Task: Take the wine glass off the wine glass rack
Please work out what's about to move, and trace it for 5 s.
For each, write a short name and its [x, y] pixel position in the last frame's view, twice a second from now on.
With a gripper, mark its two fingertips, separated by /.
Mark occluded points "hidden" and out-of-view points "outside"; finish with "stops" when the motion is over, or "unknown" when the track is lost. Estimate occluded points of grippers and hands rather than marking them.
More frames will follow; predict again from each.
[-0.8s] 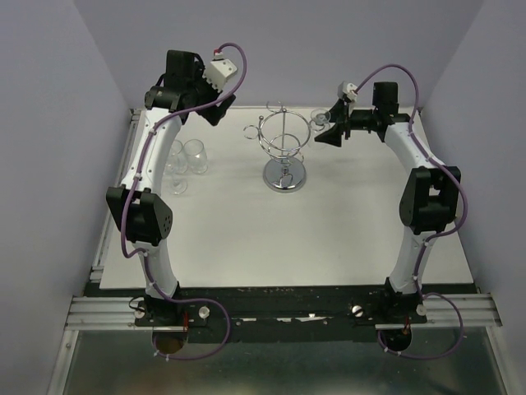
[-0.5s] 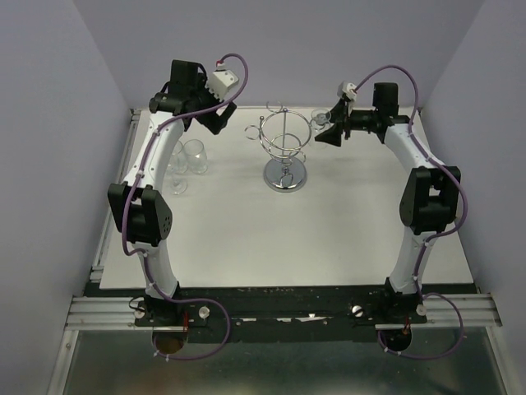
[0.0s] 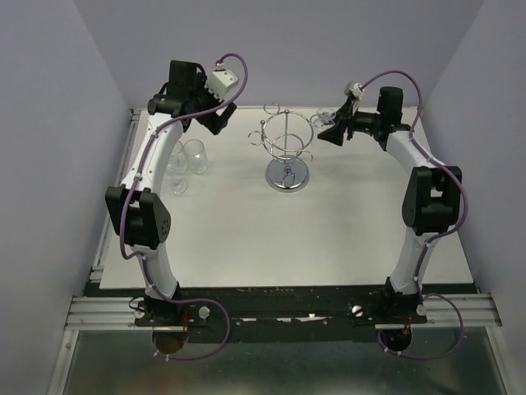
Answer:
clear wine glass: [324, 129] [336, 118] [349, 127] [348, 168] [338, 219] [339, 230] [342, 229] [343, 228] [342, 226] [331, 219] [299, 216]
robot's left gripper: [207, 105]/[226, 124] [206, 104]/[226, 123] [200, 91]/[221, 113] [247, 157]/[252, 190] [304, 212]/[305, 235] [332, 223]/[334, 243] [330, 213]/[333, 230] [337, 216]/[337, 222] [338, 216]/[338, 216] [333, 203]/[333, 203] [298, 213]/[298, 213]
robot's right gripper: [318, 135]/[324, 122] [322, 122]/[332, 111] [357, 110]/[369, 116] [343, 163]/[347, 177] [335, 213]/[337, 231] [339, 217]/[338, 237] [340, 214]/[339, 234] [343, 213]/[341, 233] [346, 206]/[345, 232] [353, 208]/[362, 232] [367, 211]/[380, 232]

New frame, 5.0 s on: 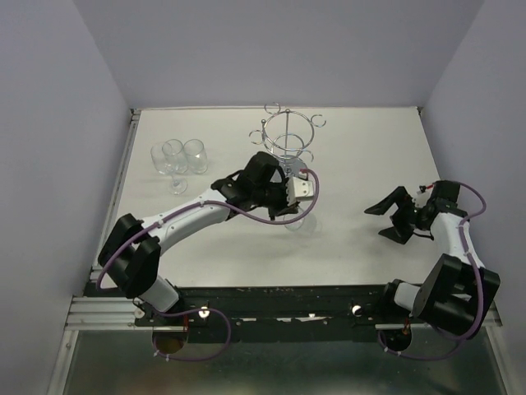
clear wine glass: [299, 216] [265, 198] [232, 180] [203, 171] [197, 174] stops
robot's left gripper: [299, 213]/[299, 213] [251, 217]/[251, 217] [215, 169]/[215, 169] [200, 162]/[200, 162] [194, 164]/[194, 164] [195, 165]/[195, 165] [195, 167]/[195, 167] [193, 168]/[193, 168] [192, 166]/[193, 170] [191, 157]/[193, 161] [192, 140]/[196, 147]
robot's right gripper: [366, 211]/[380, 232] [376, 201]/[394, 216] [377, 168]/[394, 181] [364, 166]/[379, 180] [364, 166]/[379, 179] [364, 165]/[380, 178] [364, 165]/[380, 178] [365, 166]/[381, 178] [365, 166]/[381, 178] [365, 166]/[381, 178] [368, 169]/[387, 180]

